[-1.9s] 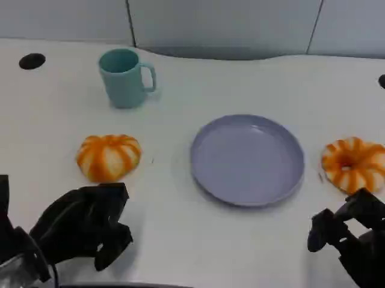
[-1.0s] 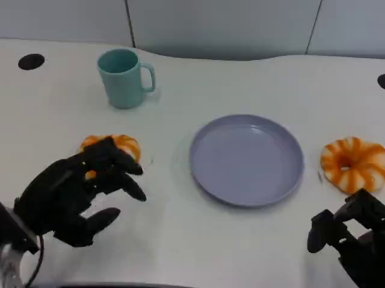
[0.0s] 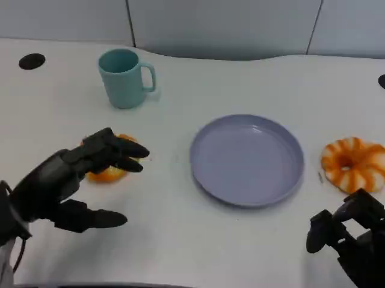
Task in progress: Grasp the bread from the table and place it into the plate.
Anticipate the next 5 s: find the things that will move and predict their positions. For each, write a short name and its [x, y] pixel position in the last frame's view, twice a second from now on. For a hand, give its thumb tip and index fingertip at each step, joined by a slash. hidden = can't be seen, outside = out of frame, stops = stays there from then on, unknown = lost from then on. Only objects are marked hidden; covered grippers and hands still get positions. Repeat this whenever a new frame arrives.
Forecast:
orange striped bread: [109, 158] [109, 158] [109, 158] [109, 158] [109, 158] [109, 158] [109, 158] [110, 157] [111, 158] [115, 159] [124, 158]
left black robot hand: [124, 220]/[146, 153] [124, 217]/[149, 149] [123, 207]/[151, 143] [118, 189]/[152, 134] [114, 171]/[152, 125] [101, 163]/[125, 140] [96, 164]/[121, 139] [96, 162]/[124, 134] [97, 163]/[120, 140] [99, 162]/[118, 147] [109, 130]/[130, 115]
right black robot hand: [312, 249]/[331, 221] [310, 247]/[330, 220] [309, 246]/[329, 219] [306, 245]/[326, 218] [304, 244]/[324, 217] [305, 245]/[325, 218] [305, 245]/[324, 217] [305, 244]/[325, 217] [306, 243]/[326, 216] [306, 241]/[326, 213] [307, 237]/[328, 209]

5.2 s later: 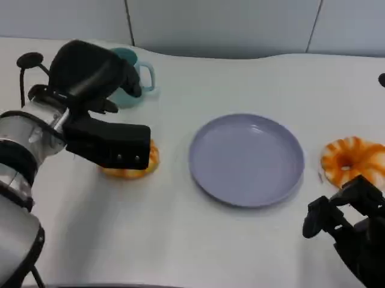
left black robot hand: [115, 109]/[138, 94] [136, 101]/[157, 89] [140, 105]/[161, 94] [139, 108]/[161, 95] [131, 116]/[159, 94] [133, 113]/[162, 90] [132, 118]/[160, 94] [132, 119]/[159, 95] [132, 119]/[159, 95] [132, 121]/[159, 97] [126, 132]/[151, 105]
right black robot hand: [308, 234]/[328, 206] [307, 231]/[328, 204] [306, 231]/[327, 204] [305, 231]/[327, 204] [305, 231]/[326, 204] [305, 232]/[326, 204] [305, 233]/[326, 205] [305, 234]/[326, 206] [305, 235]/[326, 206] [305, 235]/[326, 206] [310, 224]/[330, 197]

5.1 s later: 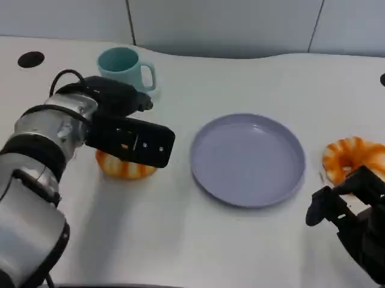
left black robot hand: [125, 134]/[150, 106] [125, 137]/[149, 108] [125, 143]/[150, 110] [123, 149]/[148, 116] [120, 157]/[144, 122] [120, 160]/[143, 125] [119, 162]/[142, 126] [119, 163]/[141, 127] [118, 164]/[138, 129] [117, 166]/[132, 133] [118, 165]/[132, 134]
right black robot hand: [311, 222]/[331, 196] [310, 223]/[330, 196] [311, 226]/[331, 198] [312, 227]/[332, 199] [312, 229]/[332, 201] [312, 231]/[332, 204] stops

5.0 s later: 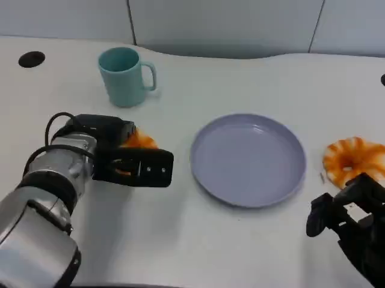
orange striped bread: [130, 153] [129, 156] [128, 158] [129, 158] [129, 156] [129, 151] [136, 148] [150, 131] [173, 119] [209, 120] [224, 127]
left black robot hand: [118, 165]/[132, 134] [119, 165]/[132, 140] [121, 164]/[133, 145] [122, 163]/[134, 143] [122, 161]/[135, 140] [123, 158]/[136, 134] [128, 155]/[142, 130] [140, 140]/[154, 114] [161, 130]/[176, 104] [196, 132]/[212, 106] [209, 139]/[228, 114]
right black robot hand: [312, 233]/[332, 204] [311, 233]/[332, 204] [311, 233]/[332, 203] [310, 234]/[330, 204] [310, 234]/[330, 204] [310, 233]/[330, 203] [309, 228]/[330, 199] [309, 223]/[329, 195] [308, 220]/[328, 192] [307, 215]/[328, 187] [307, 212]/[328, 185]

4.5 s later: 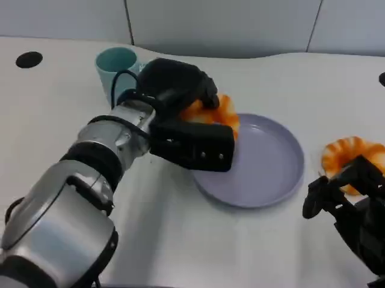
orange striped bread: [209, 120] [224, 127] [237, 135] [234, 142] [228, 148] stops
left black robot hand: [196, 132]/[212, 106] [209, 139]/[228, 114] [220, 146]/[242, 120] [214, 149]/[248, 117] [208, 141]/[245, 111] [192, 126]/[228, 93] [165, 121]/[195, 81] [163, 121]/[178, 84] [168, 123]/[165, 91] [166, 156]/[156, 119] [158, 175]/[149, 131]
right black robot hand: [307, 215]/[328, 187] [307, 212]/[328, 185] [306, 210]/[327, 183] [303, 207]/[324, 180] [300, 206]/[320, 178] [299, 202]/[319, 175] [299, 199]/[319, 172] [300, 201]/[320, 174] [307, 207]/[325, 180] [320, 211]/[337, 185] [325, 212]/[341, 186]

